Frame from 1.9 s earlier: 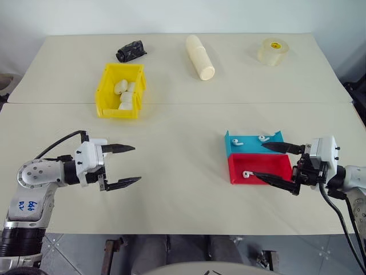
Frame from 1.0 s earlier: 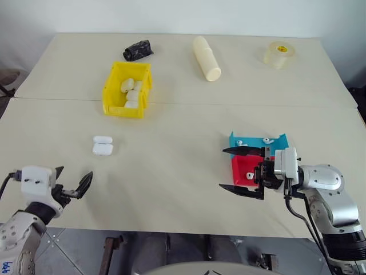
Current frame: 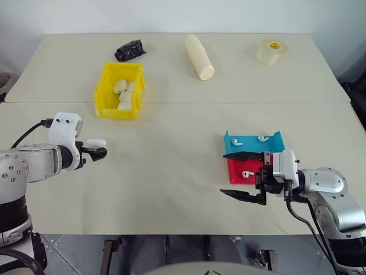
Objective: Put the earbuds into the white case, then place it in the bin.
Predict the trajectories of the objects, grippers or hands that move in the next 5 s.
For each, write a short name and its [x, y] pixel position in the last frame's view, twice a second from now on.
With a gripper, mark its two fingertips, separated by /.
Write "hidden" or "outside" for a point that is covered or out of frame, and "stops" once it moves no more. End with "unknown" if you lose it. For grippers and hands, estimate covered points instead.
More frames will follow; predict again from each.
white earbud case: [98, 148] [98, 148] [100, 147] [102, 146] [128, 144] [154, 141] [194, 160] [206, 164] [210, 165] [214, 165] [216, 165]
left gripper: [78, 149]/[107, 151] [83, 153]/[111, 155] [86, 152]/[114, 154] [93, 150]/[114, 152] [122, 144]/[140, 153] [152, 138]/[165, 155] [193, 149]/[202, 178] [206, 151]/[213, 185] [210, 152]/[217, 185] [214, 152]/[221, 185] [216, 152]/[222, 184]
right gripper: [222, 156]/[220, 190] [218, 156]/[214, 190] [217, 156]/[212, 190] [217, 156]/[212, 189] [231, 156]/[223, 189] [244, 157]/[233, 188] [280, 166]/[263, 195] [305, 180]/[286, 208] [286, 167]/[275, 196] [279, 165]/[272, 189] [276, 166]/[271, 184]

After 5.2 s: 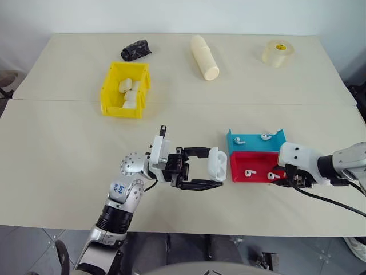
white earbud case: [217, 164] [217, 164] [217, 164] [217, 164] [217, 163] [217, 163] [216, 162] [214, 161] [212, 159] [215, 151] [217, 147]
white earbud: [273, 176] [271, 176] [269, 177] [267, 177] [265, 178] [265, 180] [264, 182] [266, 176] [254, 129] [238, 127] [224, 131]
white earbud: [249, 173] [247, 173] [246, 173] [244, 172] stops
left gripper: [217, 152]/[223, 184] [217, 152]/[223, 184] [217, 152]/[223, 183] [217, 152]/[223, 183] [218, 151]/[224, 182] [218, 151]/[224, 182] [217, 150]/[222, 180] [214, 150]/[220, 179] [213, 148]/[218, 176] [215, 143]/[221, 170] [217, 140]/[224, 167]
right gripper: [274, 167]/[271, 182] [271, 168]/[268, 183] [269, 169]/[267, 184] [267, 170]/[264, 183] [264, 173]/[262, 182] [264, 176]/[262, 183] [262, 178]/[261, 186] [264, 171]/[262, 179] [252, 124]/[246, 133] [236, 122]/[231, 131] [223, 125]/[217, 135]

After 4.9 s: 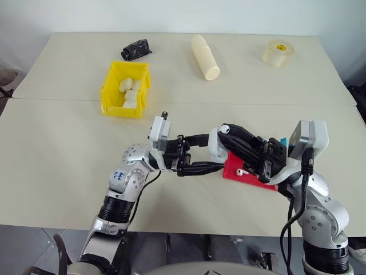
white earbud case: [218, 146] [216, 151] [214, 156] [212, 160] [211, 162] [211, 163] [213, 165] [212, 162] [207, 171] [206, 167] [209, 165]
white earbud: [224, 130] [222, 137] [220, 144] [218, 150] [217, 150] [216, 151] [225, 163] [213, 222] stops
left gripper: [218, 139]/[225, 166] [216, 142]/[222, 171] [214, 146]/[219, 177] [212, 148]/[217, 181] [211, 150]/[217, 183] [212, 151]/[216, 184] [214, 153]/[219, 186] [213, 150]/[217, 182] [209, 158]/[212, 191] [206, 154]/[212, 185] [209, 152]/[215, 184]
right gripper: [223, 124]/[218, 133] [221, 131]/[216, 141] [219, 137]/[214, 148] [217, 143]/[212, 154] [215, 143]/[211, 154] [214, 143]/[210, 155] [219, 134]/[211, 164] [236, 136]/[225, 172] [273, 154]/[265, 184] [243, 159]/[234, 185] [243, 160]/[239, 184]

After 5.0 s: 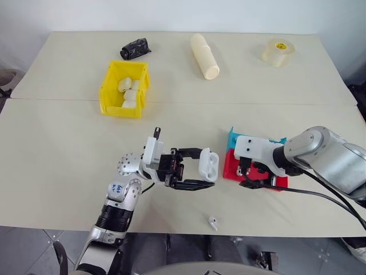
white earbud case: [209, 165] [210, 163] [210, 163] [210, 162] [210, 162] [208, 163] [203, 162] [204, 161] [208, 159] stops
white earbud: [241, 172] [241, 169] [238, 165] [236, 166] hidden [245, 165] [236, 156] [235, 132] [220, 134] [218, 141] [216, 147]
left gripper: [209, 152]/[215, 184] [210, 151]/[216, 182] [210, 151]/[217, 181] [210, 150]/[217, 181] [210, 150]/[217, 181] [208, 150]/[215, 181] [203, 151]/[209, 180] [204, 150]/[211, 179] [208, 149]/[213, 177] stops
right gripper: [243, 160]/[239, 184] [242, 159]/[240, 172] [238, 160]/[236, 171] [236, 161]/[235, 170] [236, 162]/[234, 170] [243, 160]/[241, 168] [235, 150]/[233, 159] [234, 127]/[230, 135] [220, 127]/[214, 138] [223, 129]/[214, 149] [226, 131]/[214, 160]

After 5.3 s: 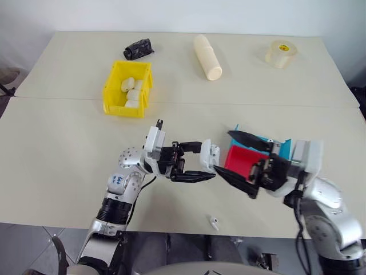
white earbud case: [210, 156] [207, 155] [212, 155] [213, 155] [213, 154] [212, 154] [212, 154] [212, 154] [213, 146] [215, 138] [214, 135]
white earbud: [214, 151] [210, 149] [215, 149] [216, 149] [215, 148] [214, 147] [214, 147] [214, 147] [215, 140] [217, 131] [216, 129]
white earbud: [270, 142] [270, 142] [270, 142] [270, 142] [270, 142] [271, 142] [270, 142] [269, 142] [242, 129] [225, 130] [220, 138]
left gripper: [209, 147]/[216, 175] [206, 146]/[213, 171] [211, 146]/[219, 172] [213, 146]/[220, 171] [212, 145]/[220, 170] [211, 144]/[219, 169] [211, 144]/[219, 169] [211, 144]/[219, 169] [213, 138]/[221, 162] [214, 131]/[222, 154] [213, 128]/[222, 150]
right gripper: [228, 132]/[213, 166] [306, 147]/[287, 172] [288, 131]/[274, 154] [274, 127]/[268, 149] [269, 131]/[267, 149] [269, 136]/[268, 146] [268, 138]/[268, 145] [266, 138]/[266, 145] [241, 126]/[237, 134] [225, 126]/[220, 134] [222, 134]/[215, 147]

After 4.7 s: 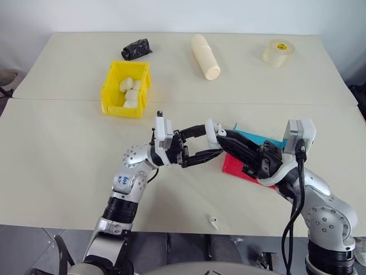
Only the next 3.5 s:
white earbud case: [215, 134] [213, 135] [192, 160] [207, 169] [185, 142] [120, 100] [131, 81] [119, 99]
white earbud: [221, 133] [218, 142] hidden hidden hidden hidden hidden hidden
left gripper: [214, 128]/[223, 150] [213, 129]/[221, 151] [193, 150]/[193, 174] [209, 157]/[208, 180] [183, 133]/[191, 153] [112, 101]/[132, 103] [120, 80]/[140, 82] [102, 87]/[125, 92]
right gripper: [221, 130]/[216, 136] [222, 136]/[214, 154] [228, 147]/[228, 150] [193, 162]/[192, 164] [236, 150]/[230, 160] [248, 129]/[231, 160] [251, 127]/[233, 156] [254, 129]/[235, 157]

